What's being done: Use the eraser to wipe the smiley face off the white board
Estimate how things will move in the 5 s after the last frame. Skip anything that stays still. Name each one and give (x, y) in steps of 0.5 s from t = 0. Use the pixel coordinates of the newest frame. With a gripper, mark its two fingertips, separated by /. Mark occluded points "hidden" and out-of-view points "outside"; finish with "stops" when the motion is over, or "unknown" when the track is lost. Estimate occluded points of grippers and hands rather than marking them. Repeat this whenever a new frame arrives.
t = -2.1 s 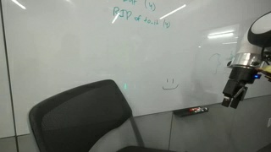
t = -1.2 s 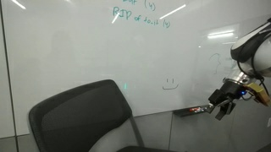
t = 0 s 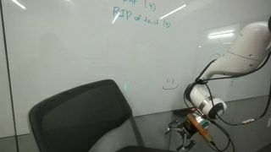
black whiteboard eraser: hidden hidden hidden hidden hidden hidden hidden (199, 141) (203, 125) (194, 108) (183, 92)
gripper: (177, 150)/(166, 135) outside/(164, 141) outside/(165, 142) outside/(170, 149) outside outside outside (203, 145)/(191, 142) (207, 123)/(198, 123) (197, 107)/(190, 108) (184, 90)/(178, 91)

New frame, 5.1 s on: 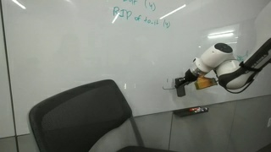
black whiteboard eraser: (180, 87) (177, 86) (173, 84) (168, 86) (163, 93) (170, 89) (175, 84) (170, 87) (171, 86) (177, 80) (172, 81)
gripper: (182, 86)/(176, 88) (173, 80)/(169, 82) (172, 81)/(168, 83) (171, 84)/(166, 85) (162, 93)/(157, 95) (171, 87)/(166, 89) (183, 80)/(177, 82) (174, 85)/(168, 88) (169, 86)/(165, 89) (179, 78)/(173, 80) (174, 79)/(169, 82)

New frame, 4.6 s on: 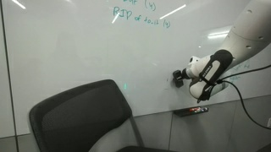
black whiteboard eraser: (178, 79) (171, 82) (167, 83) (177, 78) (184, 78) (183, 95) (182, 108) hidden hidden hidden hidden
gripper: (180, 77)/(174, 80) (172, 79)/(167, 83) (168, 80)/(163, 84) (179, 74)/(174, 77) (185, 75)/(180, 78) (180, 93)/(175, 95) (181, 110)/(176, 113) (176, 133)/(172, 136) (173, 148)/(169, 150) outside (172, 150)/outside

